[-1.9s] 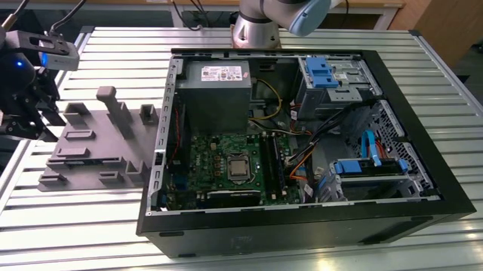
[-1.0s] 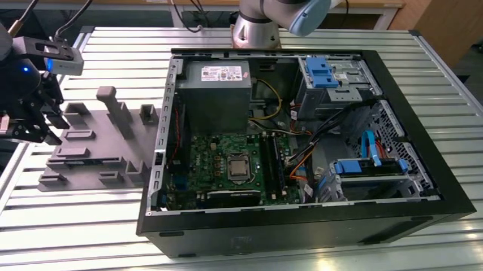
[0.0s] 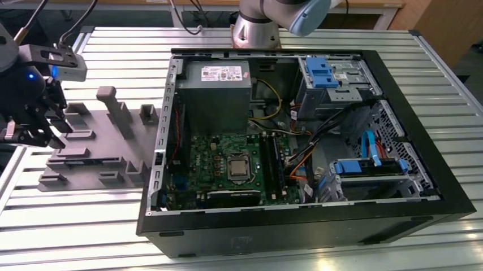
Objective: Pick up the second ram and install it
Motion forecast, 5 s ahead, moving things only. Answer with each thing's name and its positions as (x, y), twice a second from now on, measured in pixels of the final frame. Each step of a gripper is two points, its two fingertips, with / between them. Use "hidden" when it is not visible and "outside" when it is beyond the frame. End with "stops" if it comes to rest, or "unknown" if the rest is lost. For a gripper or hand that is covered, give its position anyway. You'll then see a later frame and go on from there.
gripper: (66, 133)/(59, 148) (67, 136)/(60, 150) (68, 138)/(62, 153) (69, 141)/(63, 155) (70, 143)/(63, 158) (71, 146)/(65, 161) (73, 149)/(67, 163) (75, 150)/(69, 165) (77, 152)/(71, 166) (78, 153)/(72, 167) (80, 154)/(74, 168)

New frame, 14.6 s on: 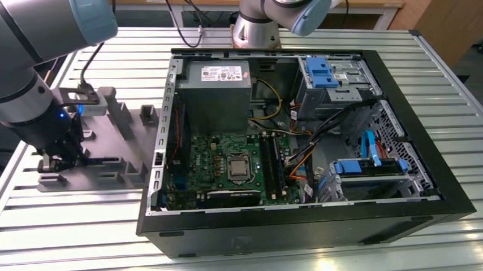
dark blue RAM stick: (85, 161) (83, 160) (81, 159) (80, 157) (80, 157) (80, 157) (79, 157) (78, 156) (77, 155) stops
gripper: (82, 164)/(82, 165) (81, 162)/(80, 164) (79, 161)/(79, 163) (78, 160)/(78, 161) (78, 160)/(78, 161) (78, 159)/(77, 161) (77, 159)/(77, 161) (77, 158)/(76, 160) (76, 157)/(75, 159) stops

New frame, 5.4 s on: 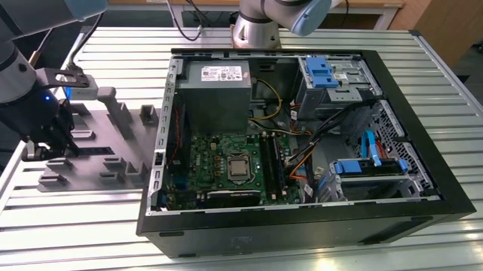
dark blue RAM stick: (73, 151) (71, 150) (70, 148) (68, 147) (67, 145) (65, 143) (64, 142) (62, 140) (61, 138) stops
gripper: (73, 154)/(72, 156) (71, 152)/(71, 154) (70, 150)/(69, 152) (68, 149)/(68, 151) (67, 147)/(66, 149) (66, 146)/(65, 148) (64, 144)/(64, 146) (63, 143)/(62, 145) (62, 142)/(61, 144) (61, 141)/(60, 143) (59, 139)/(58, 141)

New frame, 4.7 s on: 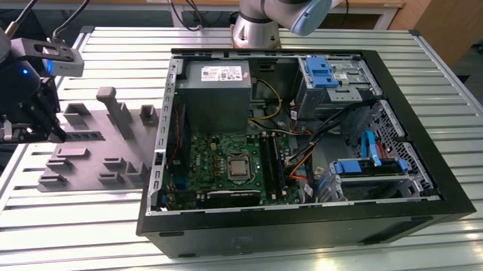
dark blue RAM stick: (60, 136) (58, 135) (57, 134) (54, 131) (50, 126) (44, 120) (38, 113) (31, 106) (25, 98) (18, 89) (12, 81)
gripper: (60, 140)/(59, 142) (58, 138)/(57, 140) (56, 136)/(56, 138) (54, 133)/(53, 135) (50, 129)/(49, 131) (43, 122)/(42, 124) (37, 116)/(36, 118) (31, 109)/(30, 111) (25, 103)/(24, 105) (13, 91)/(12, 93) (9, 86)/(8, 89)

